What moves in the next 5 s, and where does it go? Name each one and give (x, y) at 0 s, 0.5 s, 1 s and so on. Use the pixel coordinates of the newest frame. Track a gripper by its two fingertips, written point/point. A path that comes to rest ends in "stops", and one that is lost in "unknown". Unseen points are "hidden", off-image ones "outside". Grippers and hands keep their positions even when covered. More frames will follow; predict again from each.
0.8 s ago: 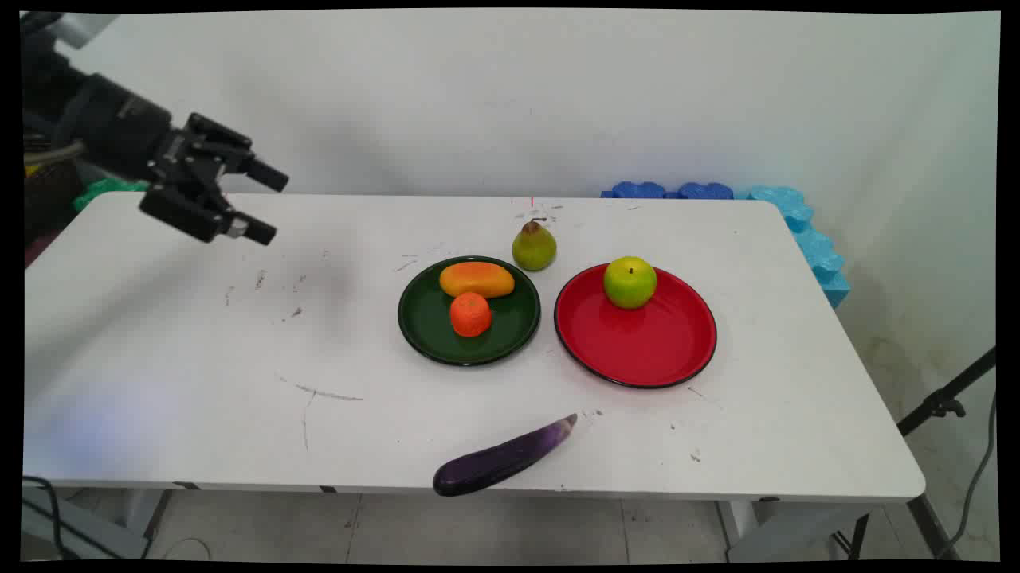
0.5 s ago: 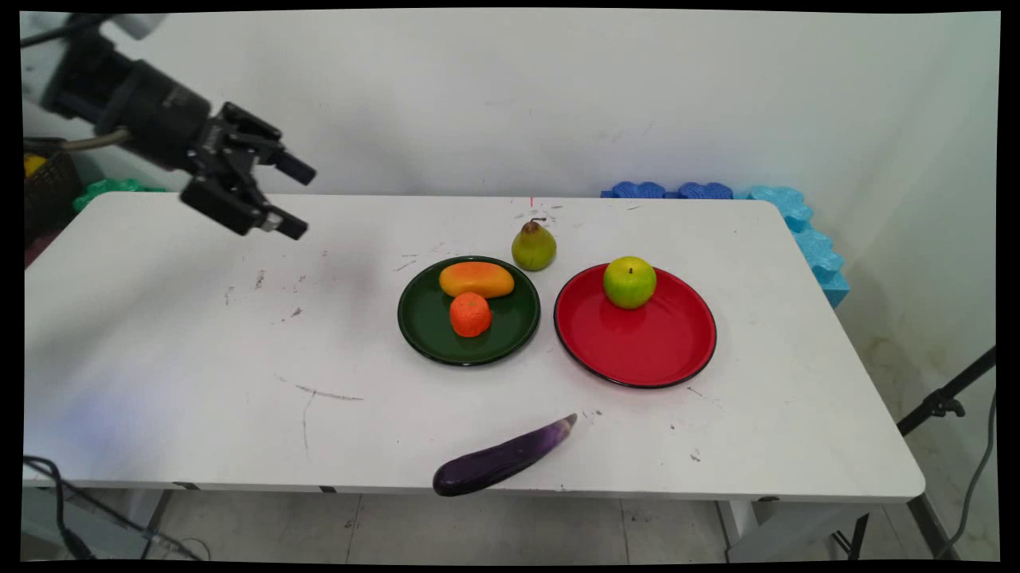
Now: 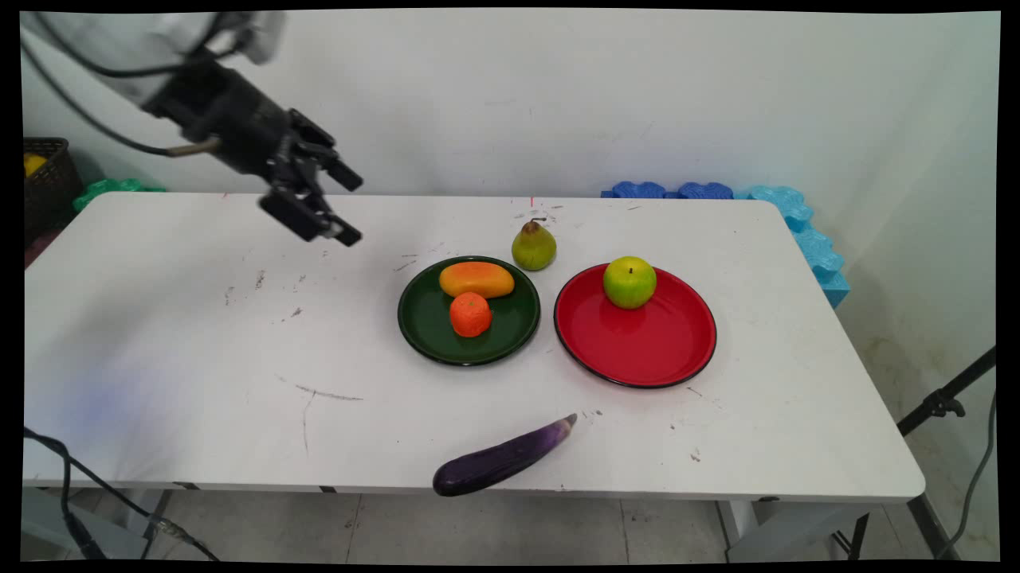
orange tangerine: (470, 315) (470, 315) (470, 315) (470, 315) (470, 315) (471, 318) (474, 324) (479, 316) (493, 300) (508, 297) (516, 318)
black robot gripper: (355, 240)/(357, 185) (397, 268)/(402, 218) (436, 294)/(441, 248) (464, 313)/(460, 267) (473, 322)/(469, 277) (480, 328)/(478, 289) (484, 330)/(482, 300) (490, 320)/(488, 292) (505, 304)/(502, 274) (521, 302)/(517, 269) (529, 325)/(524, 290)

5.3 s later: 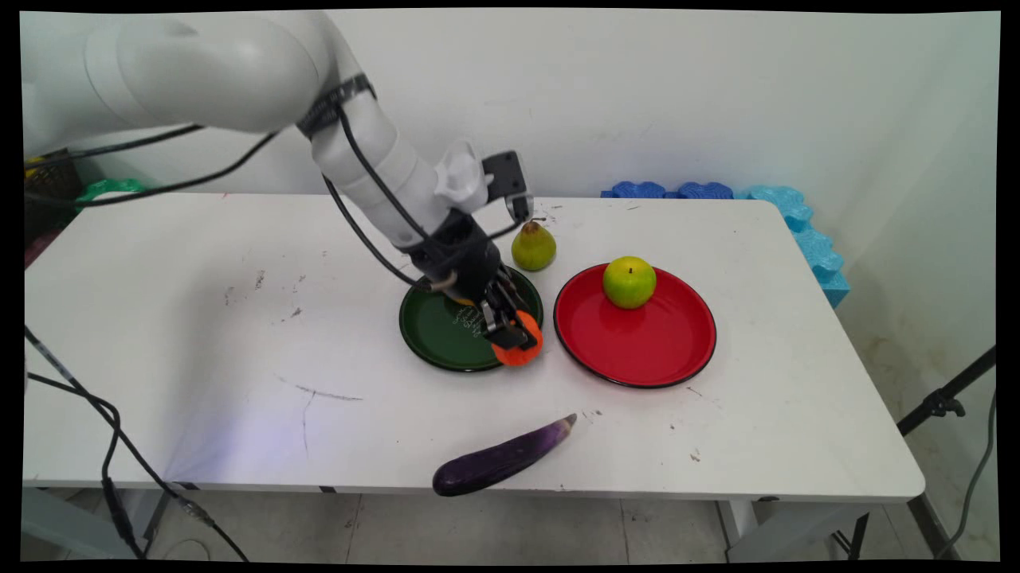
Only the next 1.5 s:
orange tangerine: (516, 339) (523, 367) (526, 377) (530, 385)
black robot gripper: (531, 345)/(526, 310) (536, 375)/(531, 341) (539, 385)/(534, 352) (537, 394)/(531, 346)

